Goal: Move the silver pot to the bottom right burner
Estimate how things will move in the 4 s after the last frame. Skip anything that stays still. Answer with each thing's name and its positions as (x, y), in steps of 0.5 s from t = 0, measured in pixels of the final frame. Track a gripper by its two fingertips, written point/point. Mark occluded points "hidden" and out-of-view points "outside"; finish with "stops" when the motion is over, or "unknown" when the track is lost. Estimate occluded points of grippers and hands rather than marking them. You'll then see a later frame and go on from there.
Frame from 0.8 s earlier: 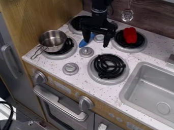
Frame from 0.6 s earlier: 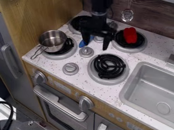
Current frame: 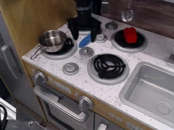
silver pot: (52, 42) (52, 42) (52, 42) (54, 41) (59, 41) (73, 50) (88, 61) (100, 67) (105, 68)
robot gripper: (76, 40)/(93, 42) (65, 34)/(80, 36) (58, 41)/(72, 44) (59, 45)/(69, 47) (70, 45)/(74, 46) (86, 55)/(89, 56) (102, 67)/(105, 68) (114, 74)/(118, 75) (119, 74)/(123, 76)

